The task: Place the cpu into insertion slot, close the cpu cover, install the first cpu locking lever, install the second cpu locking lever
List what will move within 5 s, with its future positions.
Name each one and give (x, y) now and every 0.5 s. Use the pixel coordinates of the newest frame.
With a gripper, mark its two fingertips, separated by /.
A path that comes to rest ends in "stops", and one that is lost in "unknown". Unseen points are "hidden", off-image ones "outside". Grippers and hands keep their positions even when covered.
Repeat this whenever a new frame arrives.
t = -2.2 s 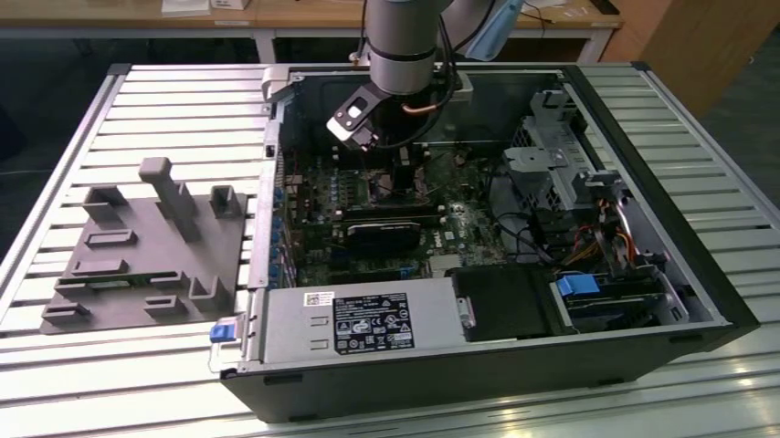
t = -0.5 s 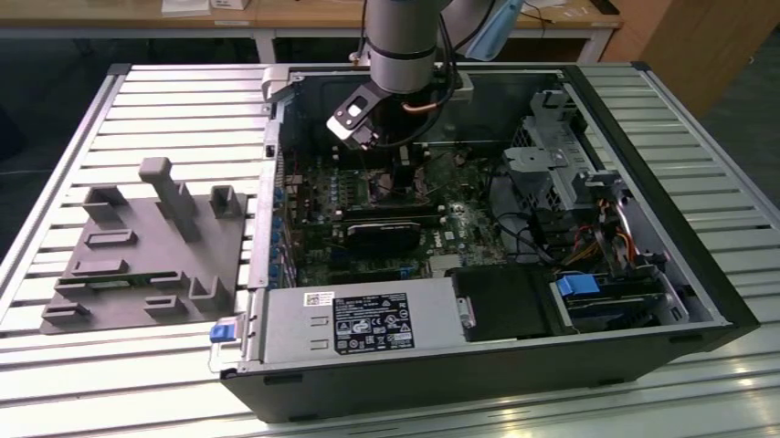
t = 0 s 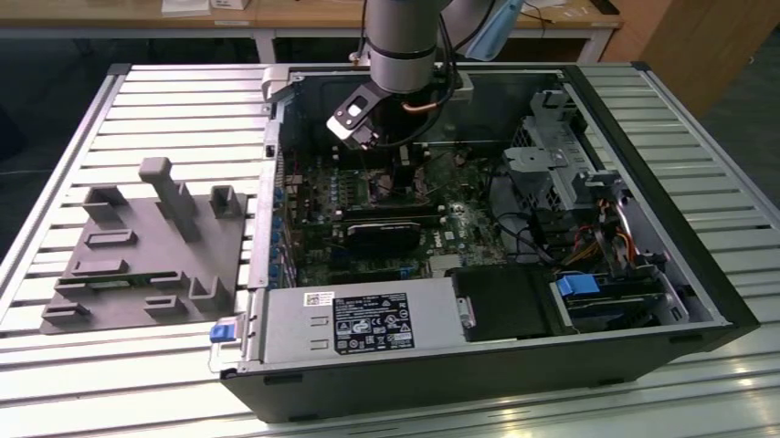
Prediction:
gripper: (398, 200)/(394, 180) (398, 200)/(394, 180) (398, 197)/(394, 178) (398, 195)/(395, 175) (398, 195)/(395, 175) (398, 194)/(395, 177) (397, 189)/(396, 183) (396, 186)/(396, 186) (396, 182)/(396, 182) (396, 175)/(396, 175) (397, 171)/(397, 171)

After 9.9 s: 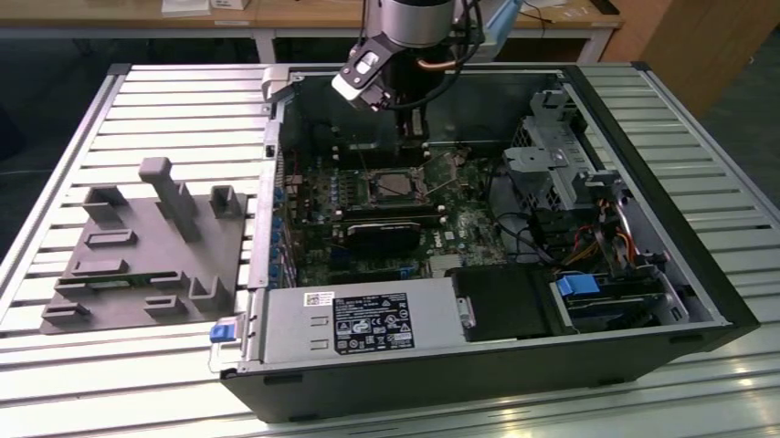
gripper: (406, 163)/(405, 162) (412, 161)/(412, 161) (422, 159)/(422, 159) (430, 157)/(430, 157) (438, 154)/(438, 154) (445, 153)/(445, 152) (449, 152)/(449, 152) (456, 154)/(456, 154) (460, 157)/(460, 157) (462, 160)/(462, 160) (461, 164)/(461, 164)

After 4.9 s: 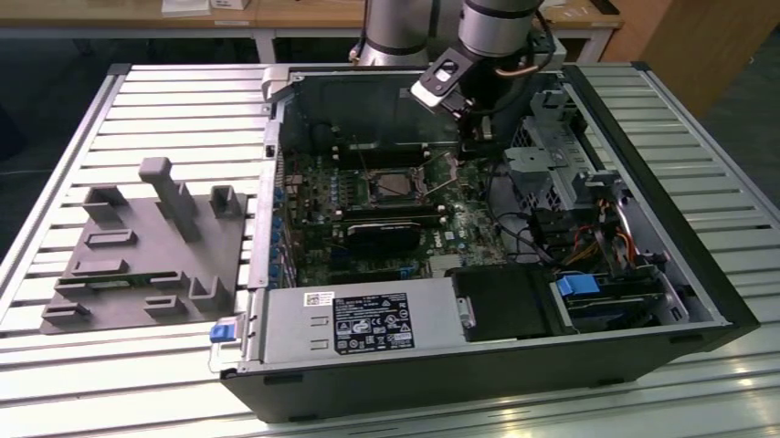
metal CPU socket cover: (438, 173) (438, 173) (438, 173) (438, 173) (438, 173) (438, 173) (437, 173) (433, 172) (428, 172) (424, 172) (420, 172)
gripper: (461, 164)/(461, 164) (463, 166)/(463, 166) (463, 167)/(463, 167) (464, 169)/(464, 169) (464, 171)/(464, 171) (463, 173)/(463, 173) (463, 173)/(463, 173) (458, 175)/(458, 175) (456, 177)/(456, 177) (447, 177)/(447, 177) (434, 177)/(434, 177)

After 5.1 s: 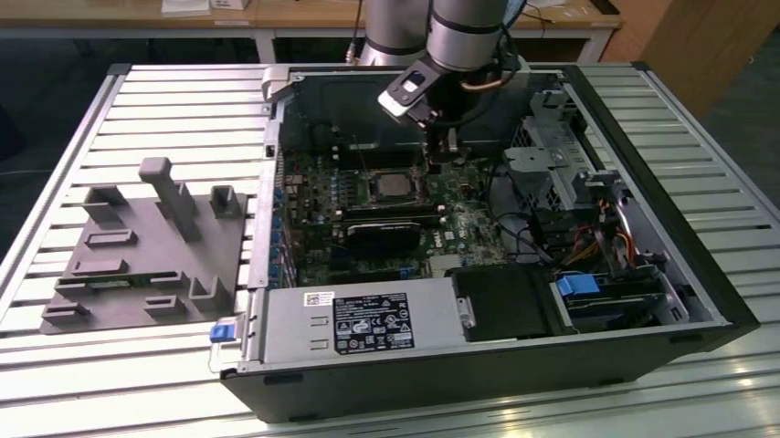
metal CPU socket cover: (419, 172) (415, 172) (411, 172) (406, 173) (401, 178) (395, 185) stops
gripper: (431, 177)/(431, 177) (423, 177)/(423, 177) (419, 177)/(419, 177) (414, 176)/(414, 175) (409, 176)/(409, 176) (405, 179)/(405, 179) (401, 181)/(401, 181) stops

